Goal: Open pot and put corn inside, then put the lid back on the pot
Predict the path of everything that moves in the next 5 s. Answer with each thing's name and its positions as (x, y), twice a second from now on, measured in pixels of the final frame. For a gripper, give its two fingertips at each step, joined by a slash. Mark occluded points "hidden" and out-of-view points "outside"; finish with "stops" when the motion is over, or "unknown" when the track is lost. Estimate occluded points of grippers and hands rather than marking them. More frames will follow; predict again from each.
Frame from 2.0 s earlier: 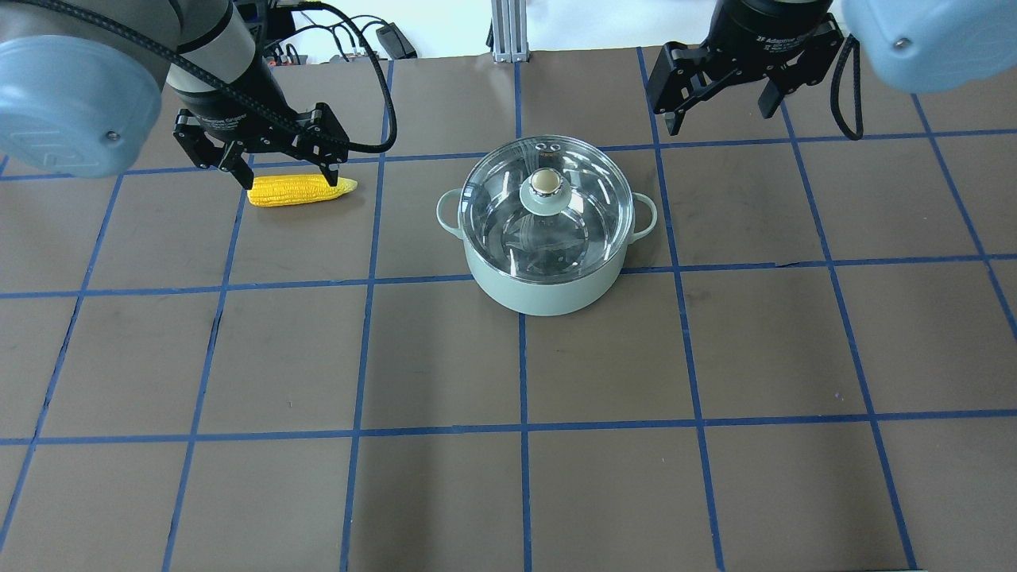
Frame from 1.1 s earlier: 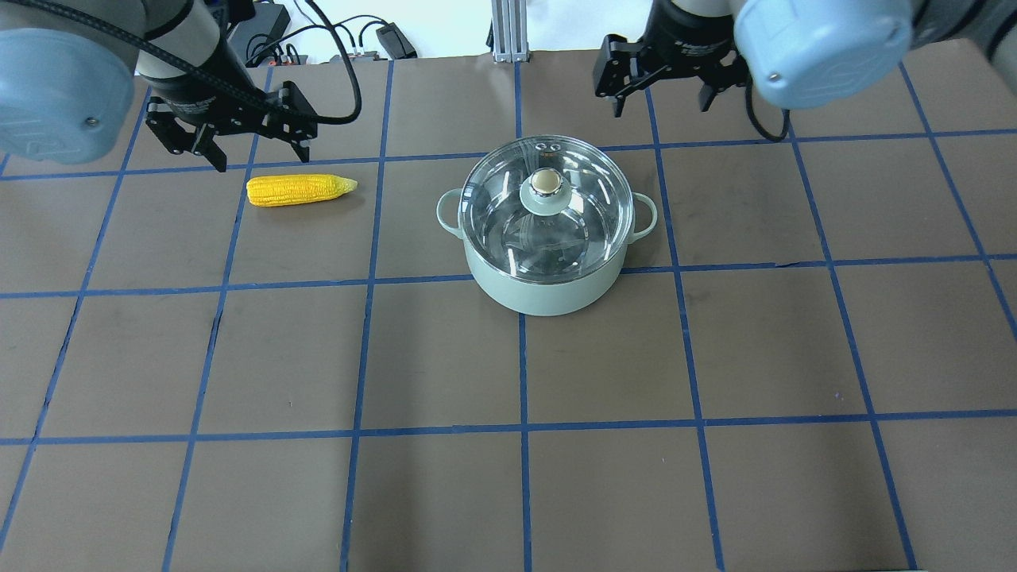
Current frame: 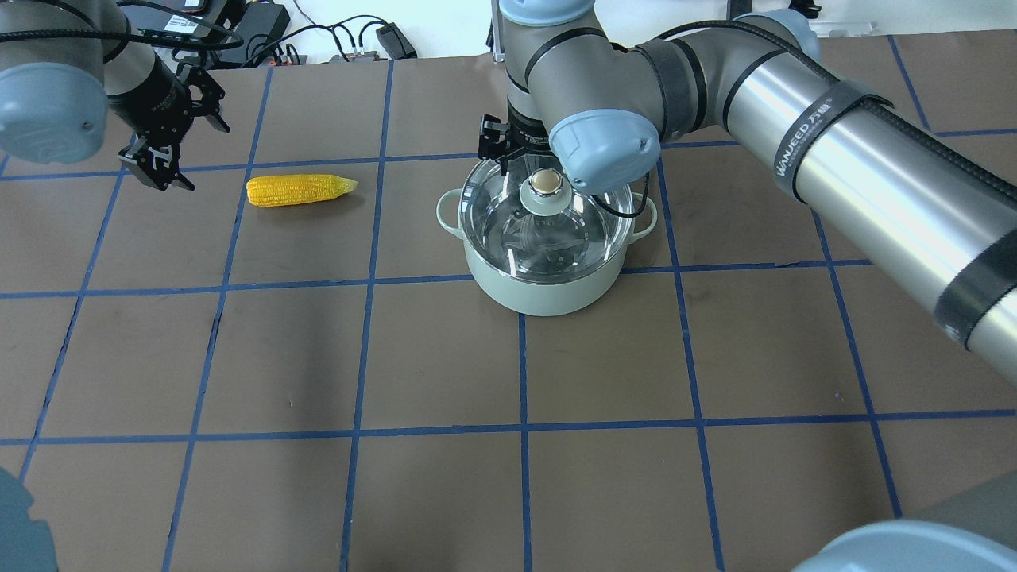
glass pot lid: (545, 208) (543, 209) (542, 210) (550, 195) (616, 164) (768, 134) (883, 126) (902, 132) (922, 138) stops
yellow corn cob: (299, 189) (299, 189) (299, 189) (299, 189) (299, 189) (304, 186) (339, 172) (409, 151) (478, 130) (535, 156) (528, 181)
robot's left gripper: (190, 184)/(222, 132) (222, 188)/(241, 137) (258, 198)/(268, 151) (278, 196)/(285, 149) (284, 201)/(291, 155) (293, 201)/(297, 169) (306, 182)/(308, 159) (341, 141)/(342, 117) (458, 140)/(461, 118) (521, 170)/(523, 148) (514, 192)/(515, 172)
robot's right gripper: (504, 170)/(566, 176) (507, 180)/(566, 185) (521, 187)/(554, 190) (523, 171)/(557, 174) (581, 136)/(618, 136) (740, 99)/(782, 92) (876, 101)/(917, 92) (893, 109)/(934, 100) stops

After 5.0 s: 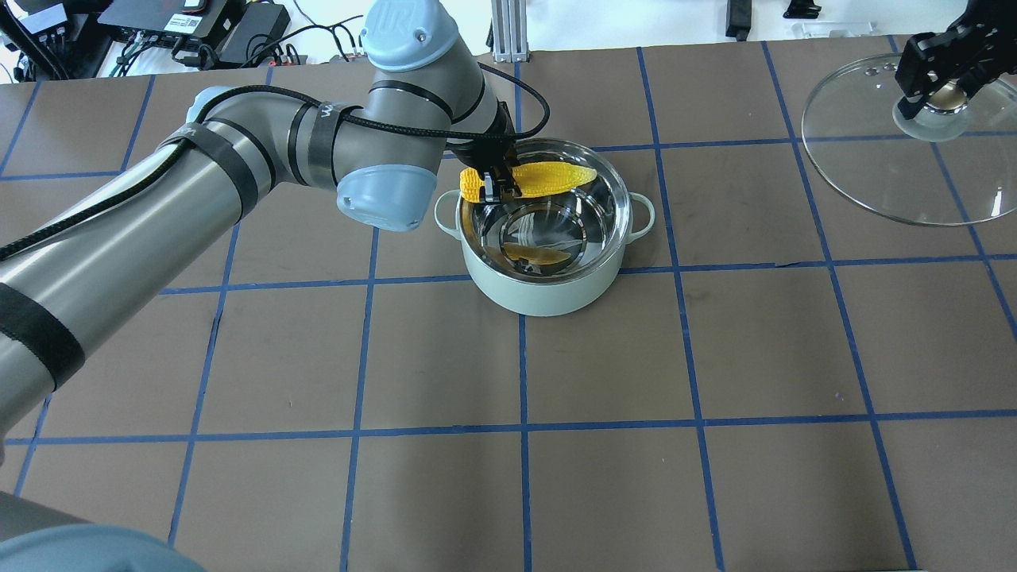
glass pot lid: (922, 138) (922, 138) (922, 138) (922, 138) (922, 138) (919, 138) (878, 135) (720, 135) (580, 155) (552, 179) (538, 194)
yellow corn cob: (528, 181) (537, 183) (540, 197) (540, 227) stops
robot's left gripper: (514, 193)/(515, 173) (525, 198)/(524, 178) (528, 210)/(528, 191) (524, 215)/(523, 168) (518, 207)/(525, 148) (479, 173)/(513, 115) (346, 146)/(396, 100) (245, 138)/(314, 115) (236, 144)/(308, 123) (232, 153)/(307, 141) (236, 162)/(312, 151)
robot's right gripper: (891, 110)/(931, 101) (890, 109)/(931, 101) (890, 110)/(931, 101) (890, 110)/(930, 101) (890, 110)/(930, 102) (890, 110)/(930, 102) (859, 104)/(900, 97) (702, 102)/(742, 102) (547, 128)/(584, 131) (518, 159)/(552, 162) (518, 167)/(552, 170)

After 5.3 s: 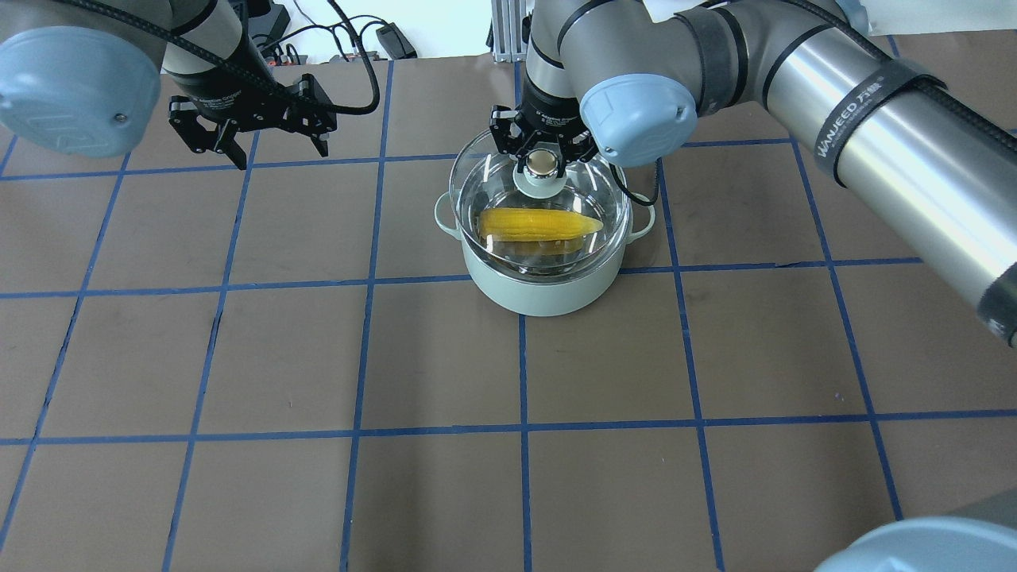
robot's left gripper: (248, 163)/(322, 150) (254, 174)/(328, 160) (262, 178)/(335, 163) (265, 182)/(337, 167) (262, 187)/(336, 172) (261, 187)/(335, 171) (264, 187)/(337, 171) (265, 186)/(338, 171) (266, 186)/(339, 171) stops
robot's right gripper: (519, 168)/(552, 171) (519, 171)/(553, 174) (522, 176)/(555, 180) (522, 179)/(555, 183) (520, 179)/(556, 183) (517, 175)/(556, 179) (518, 178)/(557, 182) (519, 185)/(560, 190) (515, 187)/(565, 193) (515, 192)/(566, 197) (516, 198)/(567, 203)

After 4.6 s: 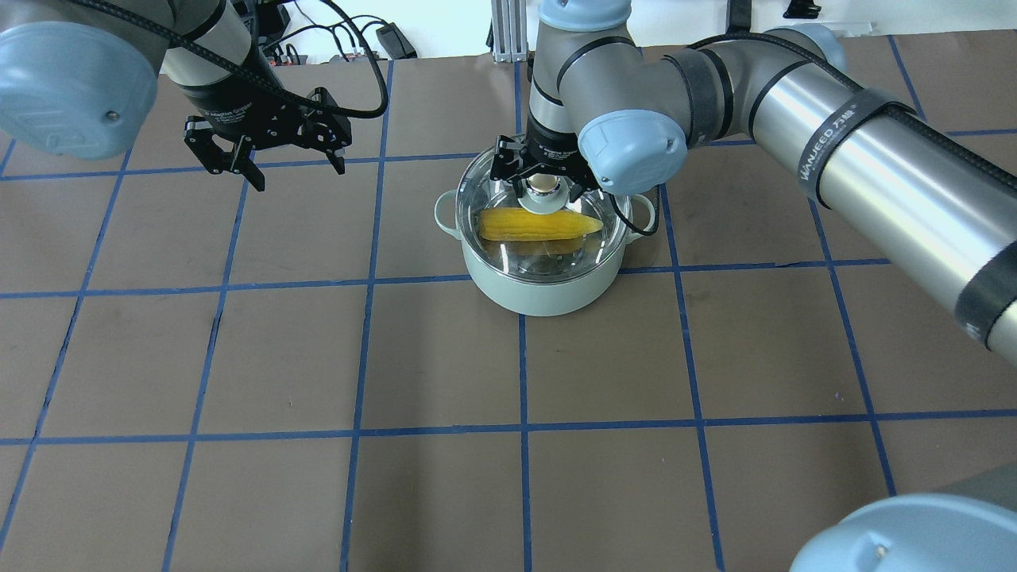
robot's left gripper: (266, 185)/(339, 169) (274, 185)/(346, 168) (276, 186)/(348, 169) (277, 187)/(349, 170) (277, 188)/(348, 171) (276, 187)/(347, 170) (273, 188)/(345, 171) (271, 186)/(343, 170) (235, 199)/(313, 188) (216, 205)/(299, 194) (217, 205)/(300, 194)
robot's right gripper: (516, 195)/(566, 200) (516, 198)/(567, 204) (522, 188)/(569, 193) (529, 181)/(565, 185) (525, 175)/(564, 180) (536, 141)/(601, 147) (652, 137)/(729, 127) (691, 149)/(771, 126) (694, 144)/(774, 120) (689, 130)/(769, 106) (688, 125)/(768, 102)

